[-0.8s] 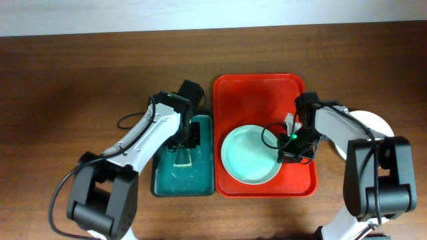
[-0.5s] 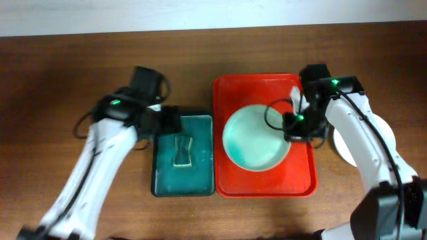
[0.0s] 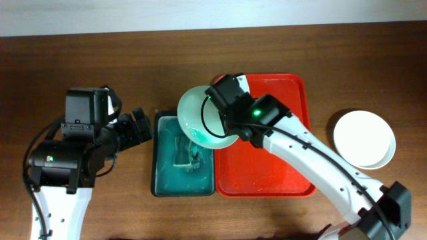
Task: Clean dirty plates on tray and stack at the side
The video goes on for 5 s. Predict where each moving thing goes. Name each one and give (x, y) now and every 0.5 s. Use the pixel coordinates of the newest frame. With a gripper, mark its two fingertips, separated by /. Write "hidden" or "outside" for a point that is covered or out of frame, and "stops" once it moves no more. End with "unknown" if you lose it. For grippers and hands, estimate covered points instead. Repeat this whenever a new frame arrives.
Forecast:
pale green plate: (208, 117) (202, 114) (201, 114) (199, 115) (262, 102) (313, 108) (345, 127) (365, 139) stops
robot's right gripper: (241, 113)/(241, 113) (233, 110)/(233, 110) (229, 113)/(229, 113) (229, 113)/(229, 113) (256, 114)/(257, 114) (388, 138)/(388, 139) (359, 137)/(366, 151) (296, 177)/(330, 159) (279, 166)/(310, 139) (275, 171)/(306, 151) (271, 159)/(303, 142)

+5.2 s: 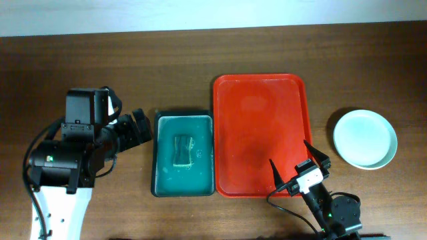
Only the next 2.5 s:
robot's left gripper: (112, 136)/(148, 122) (101, 126)/(138, 113) (102, 144)/(140, 143) (117, 153)/(150, 150) stops

